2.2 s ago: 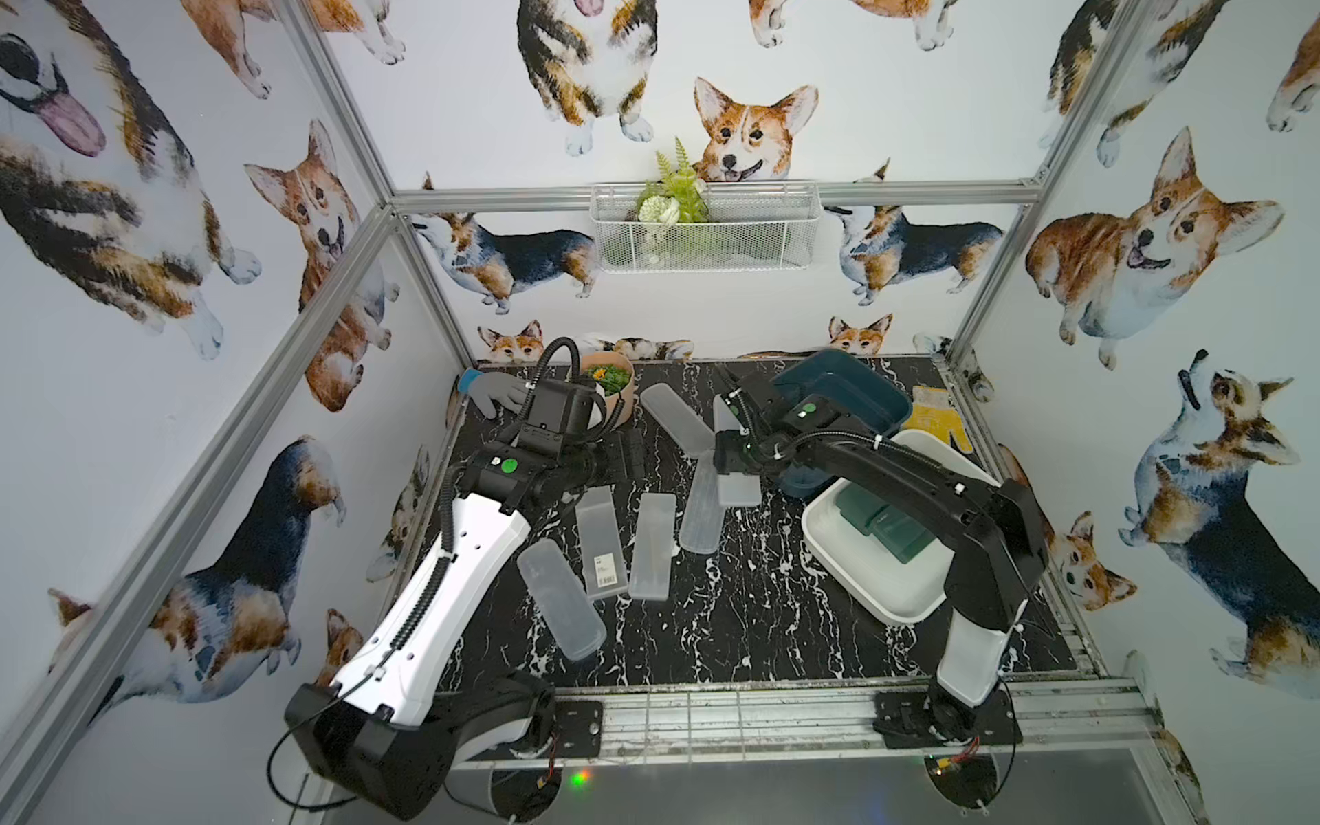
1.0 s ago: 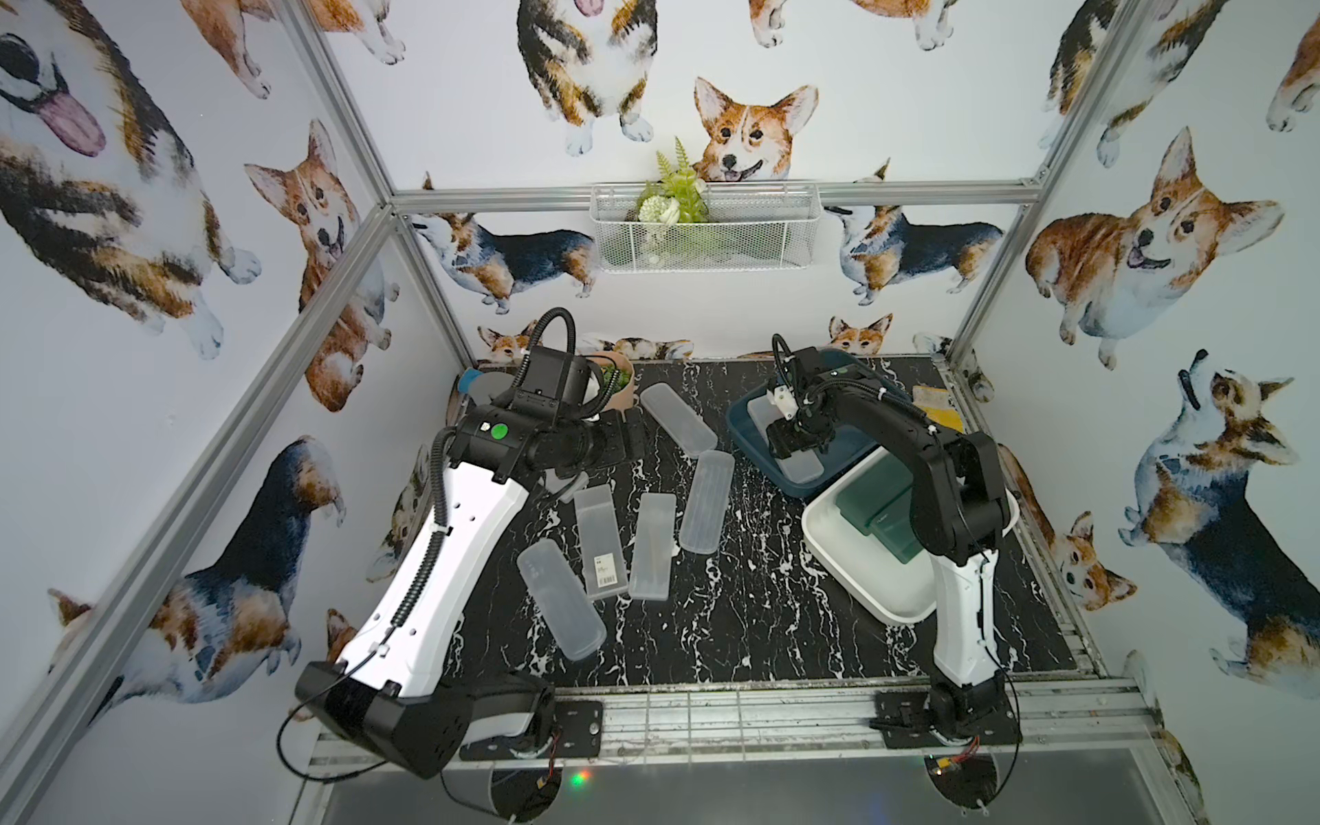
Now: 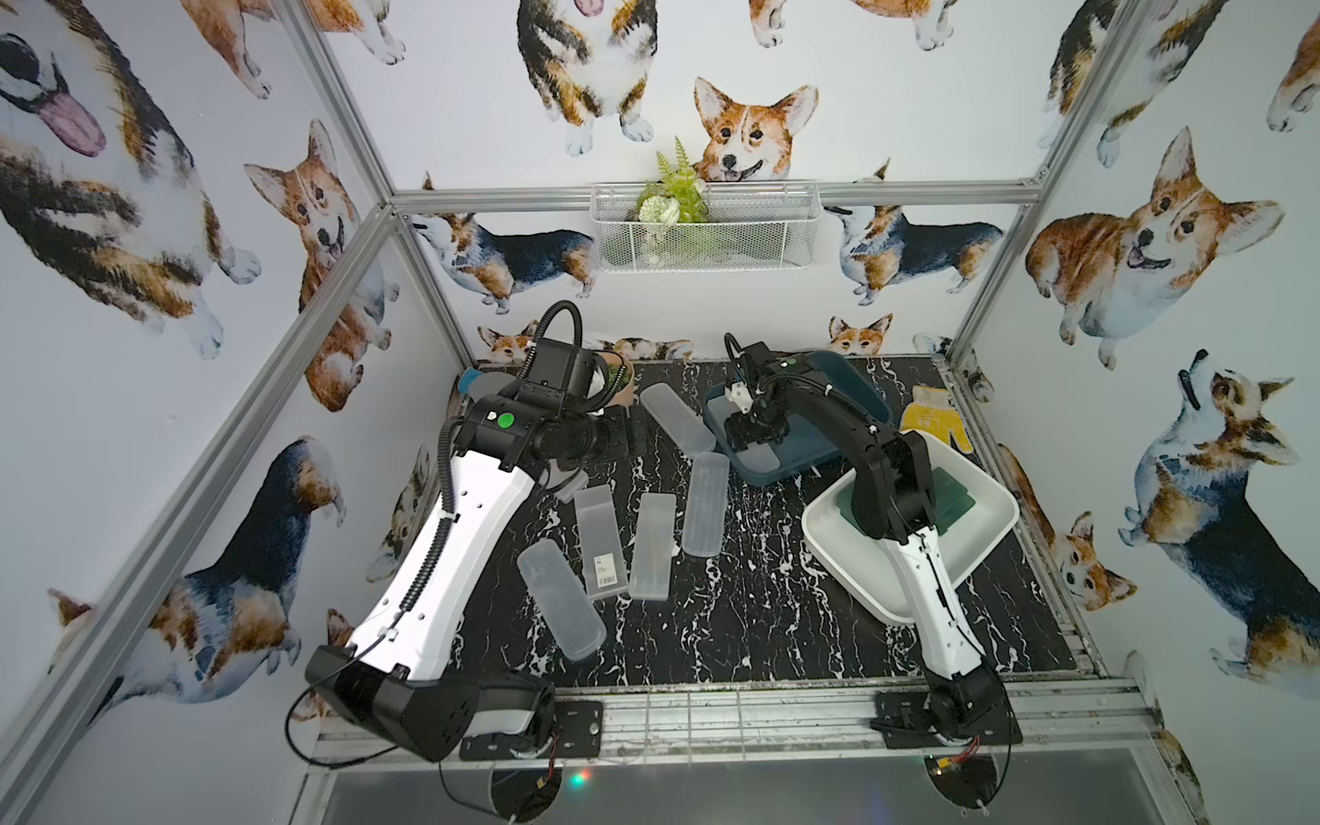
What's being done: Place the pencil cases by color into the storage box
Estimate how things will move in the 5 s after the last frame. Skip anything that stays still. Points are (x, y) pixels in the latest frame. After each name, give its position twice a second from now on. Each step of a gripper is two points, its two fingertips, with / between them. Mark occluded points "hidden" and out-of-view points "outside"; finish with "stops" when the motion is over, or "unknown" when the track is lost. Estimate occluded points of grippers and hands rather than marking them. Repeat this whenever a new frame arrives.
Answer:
robot's left gripper: (602, 447)/(653, 435) (603, 444)/(654, 433) (602, 441)/(653, 429) (598, 471)/(650, 462) (608, 512)/(661, 510) (581, 550)/(637, 545) (566, 570)/(621, 565) (574, 566)/(627, 561) (583, 549)/(635, 546) (586, 536)/(636, 532) (580, 532)/(629, 523)
robot's right gripper: (730, 449)/(756, 441) (726, 468)/(754, 461) (721, 458)/(758, 459) (729, 419)/(769, 424) (739, 453)/(780, 457) (701, 476)/(745, 478) (640, 529)/(687, 531) (635, 548)/(681, 553) (634, 537)/(678, 544) (634, 526)/(677, 532) (635, 520)/(676, 523)

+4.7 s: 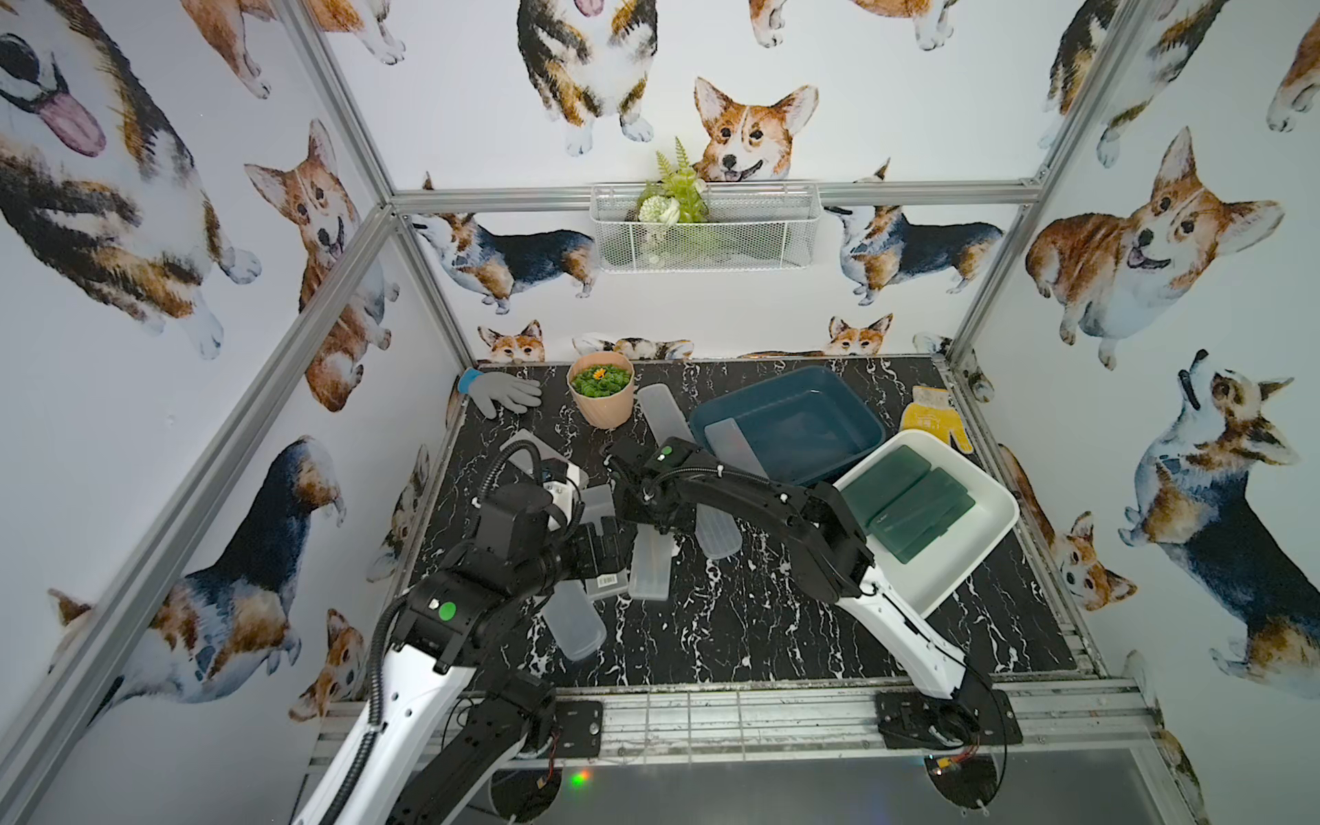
translucent rectangular pencil case: (652, 547) (654, 544) (656, 537) (660, 493) (701, 470) (743, 446) (784, 423) (782, 437) (773, 445) stops
robot's left gripper: (586, 533)/(635, 528) (574, 530)/(624, 519) (563, 519)/(613, 503) (568, 486)/(618, 470) (584, 452)/(634, 440) (615, 437)/(665, 433) (622, 440)/(672, 439) (630, 440)/(679, 440) (628, 439)/(678, 440) stops
robot's right gripper: (634, 523)/(677, 528) (638, 520)/(676, 523) (642, 514)/(674, 516) (641, 460)/(674, 462) (718, 375)/(749, 381) (754, 378)/(782, 376) (758, 397)/(785, 391) (755, 412)/(781, 404) (746, 425)/(771, 418) (742, 434)/(767, 428) (739, 434)/(768, 427)

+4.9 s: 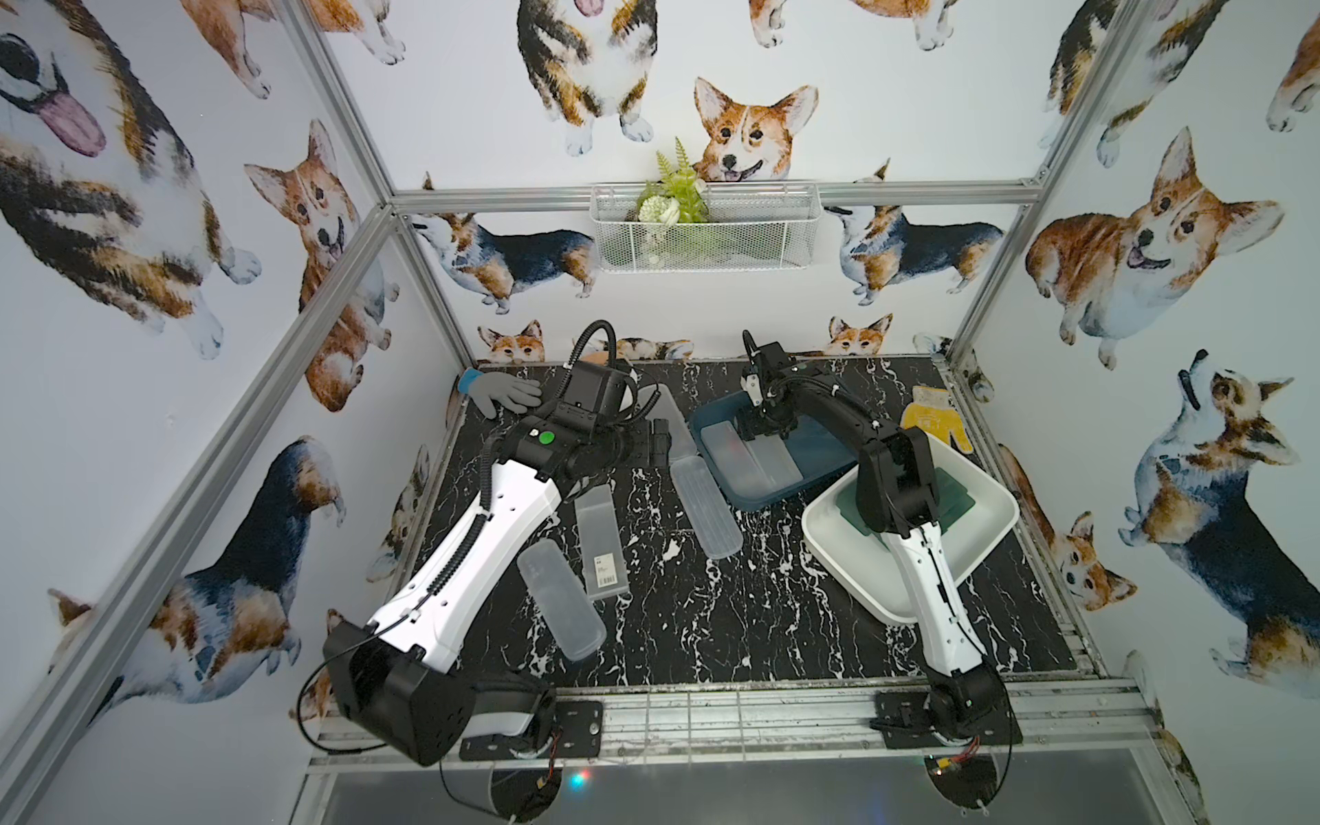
robot's left gripper: (618, 441)/(669, 441) (612, 445)/(663, 445) (598, 481)/(650, 480) (568, 519)/(620, 510) (543, 547)/(595, 530) (535, 578)/(583, 550) (531, 599)/(576, 563) (555, 571)/(594, 534) (566, 559)/(604, 525) (552, 562)/(595, 528) (544, 573)/(587, 537)
robot's right gripper: (740, 435)/(766, 429) (735, 404)/(769, 399) (714, 409)/(753, 401) (678, 457)/(719, 443) (662, 505)/(707, 496) (669, 516)/(714, 512) (668, 520)/(712, 512) (687, 542)/(730, 533) (702, 551)/(743, 537) (698, 544)/(737, 528) (697, 539)/(731, 525)

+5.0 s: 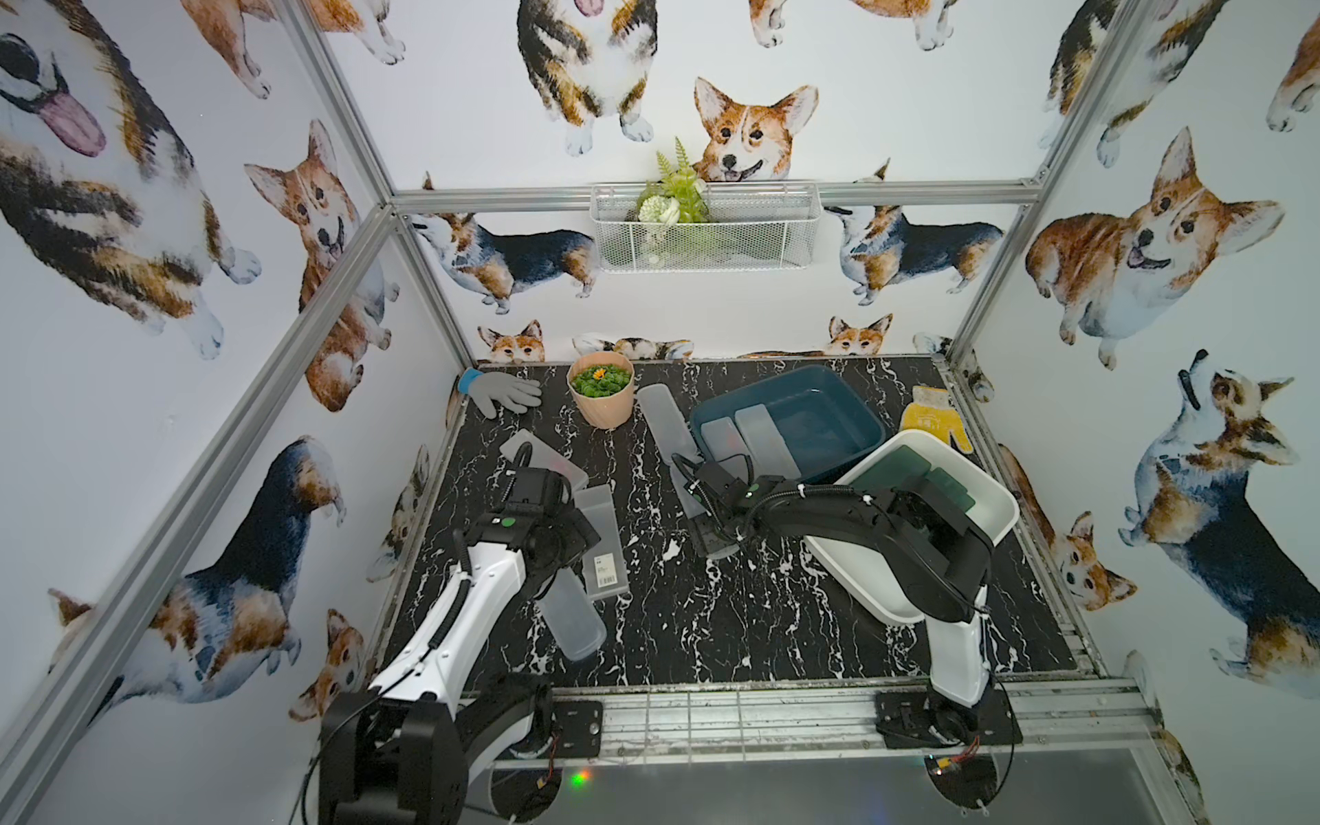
translucent ribbed rounded pencil case: (703, 505) (693, 505) (671, 502) (684, 467) (743, 422) (804, 426) (804, 430) (803, 428) (798, 431) (782, 437) (777, 443)
robot's left gripper: (544, 573)/(587, 537) (547, 575)/(589, 539) (549, 562)/(591, 527) (557, 521)/(595, 485) (598, 472)/(643, 448) (632, 466)/(681, 454) (640, 470)/(690, 465) (650, 464)/(700, 466) (652, 462)/(702, 466) (649, 460)/(699, 463) (629, 461)/(682, 462)
robot's right gripper: (697, 539)/(731, 525) (692, 539)/(723, 525) (664, 537)/(696, 523) (677, 496)/(710, 485) (739, 445)/(773, 443) (793, 451)/(826, 450) (799, 448)/(831, 441) (798, 445)/(827, 436) (795, 450)/(825, 441) (774, 461)/(803, 451) (766, 469)/(800, 461)

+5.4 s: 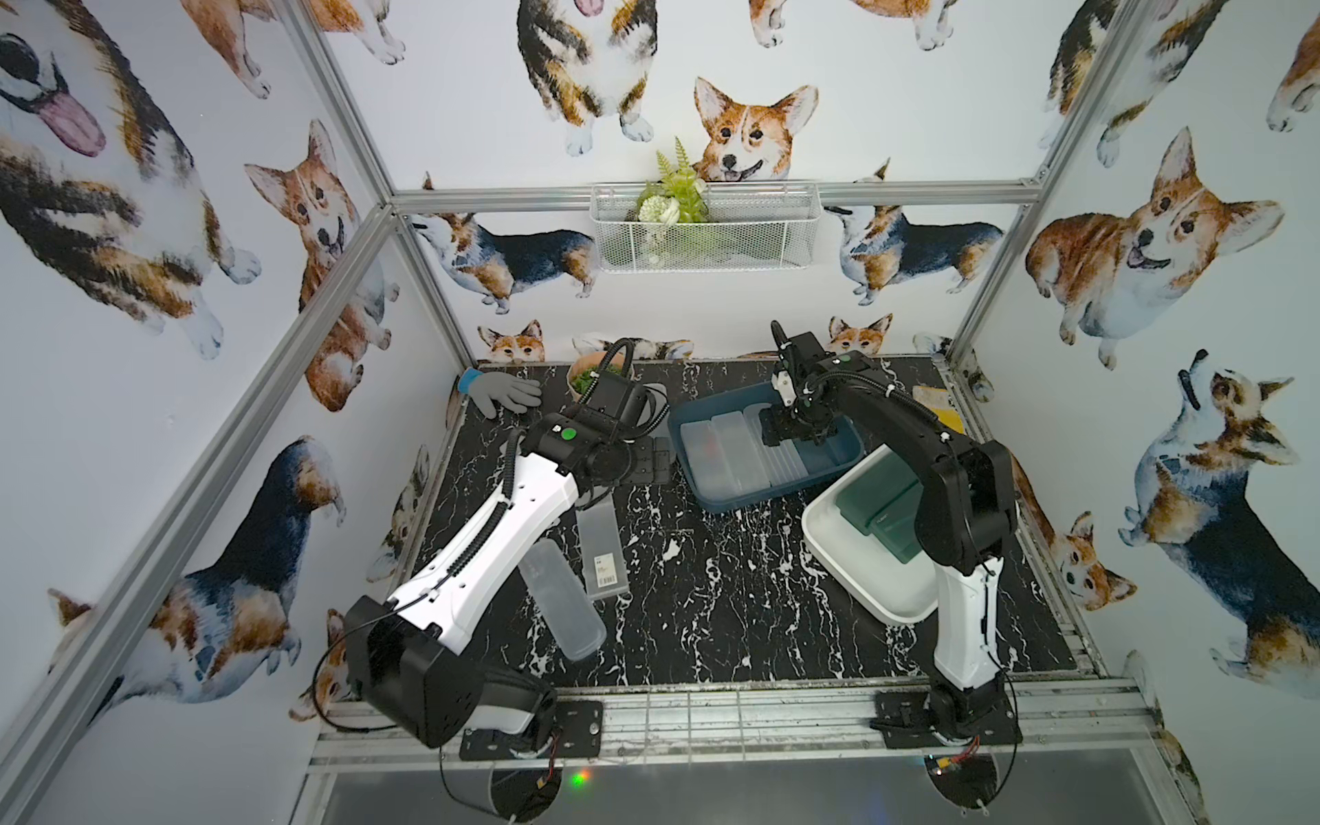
translucent pencil case with white label: (600, 540) (600, 540) (600, 540) (600, 540) (600, 540) (600, 540) (596, 542) (602, 549) (619, 524) (659, 471) (757, 418)
robot's left gripper: (608, 467)/(662, 464) (555, 505)/(609, 491) (496, 548)/(545, 516) (495, 598)/(534, 552) (489, 598)/(529, 552) (487, 596)/(527, 550) (487, 595)/(526, 550) (486, 573)/(527, 530) (498, 558)/(540, 518) (528, 522)/(569, 485) (614, 455)/(664, 439)
robot's right gripper: (762, 441)/(801, 435) (681, 465)/(725, 454) (636, 520)/(684, 512) (613, 536)/(659, 530) (590, 551)/(640, 539) (579, 549)/(628, 536) (588, 553)/(631, 540) (595, 558)/(628, 544) (601, 544)/(635, 531) (641, 473)/(673, 467) (754, 424)/(786, 426)

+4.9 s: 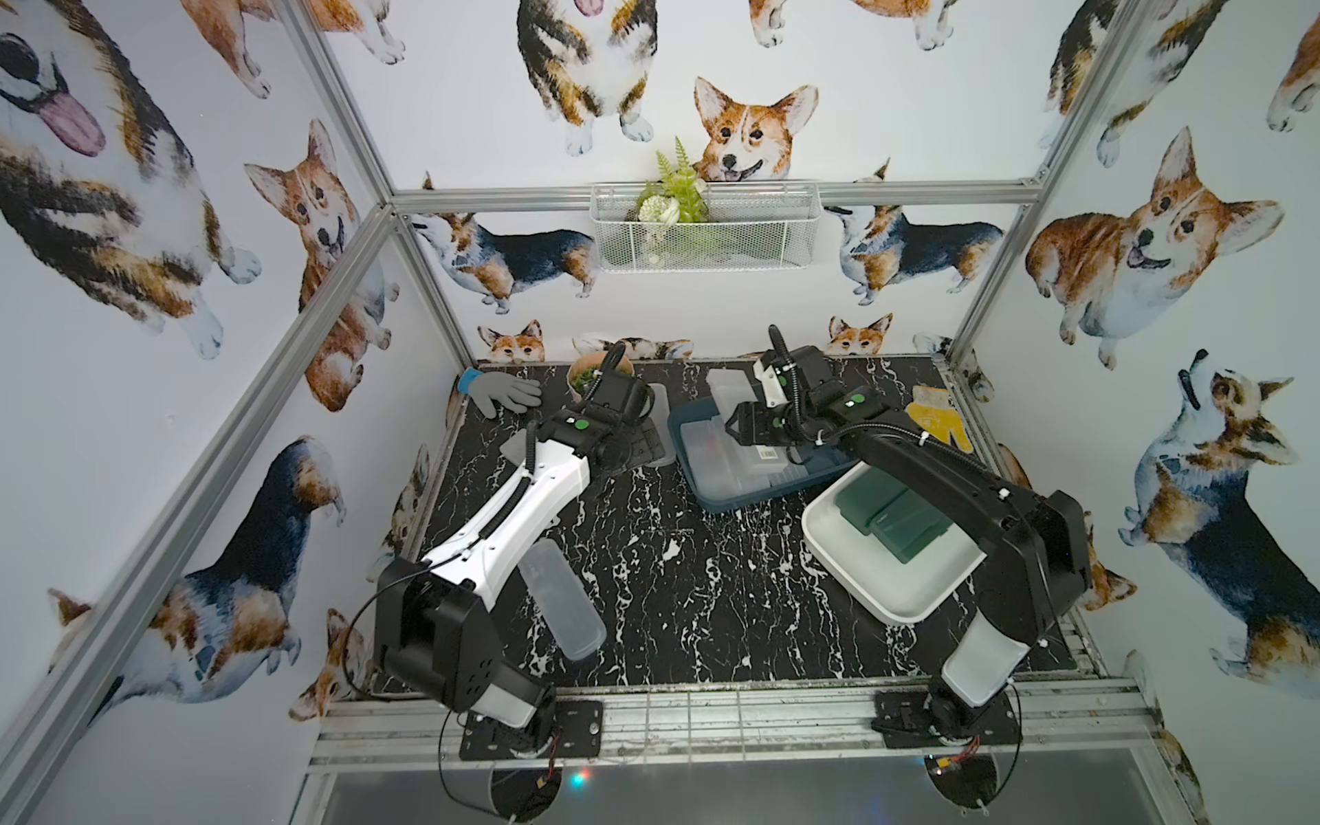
translucent pencil case with white label: (747, 419) (798, 417) (806, 427) stops
robot's left gripper: (601, 464)/(649, 444) (641, 455)/(692, 456) (663, 456)/(712, 462) (666, 457)/(714, 461) (660, 454)/(709, 456) (662, 449)/(711, 451) (662, 452)/(711, 453) (653, 461)/(703, 458) (631, 470)/(683, 461) (557, 509)/(610, 487) (519, 597)/(565, 556)
robot's right gripper: (731, 427)/(762, 428) (777, 420)/(809, 423) (786, 434)/(818, 432) (800, 437)/(832, 433) (805, 440)/(835, 434) (802, 438)/(832, 432) (800, 443)/(829, 437) (798, 444)/(827, 438) (792, 441)/(829, 436) (767, 400)/(807, 399) (736, 410)/(777, 403)

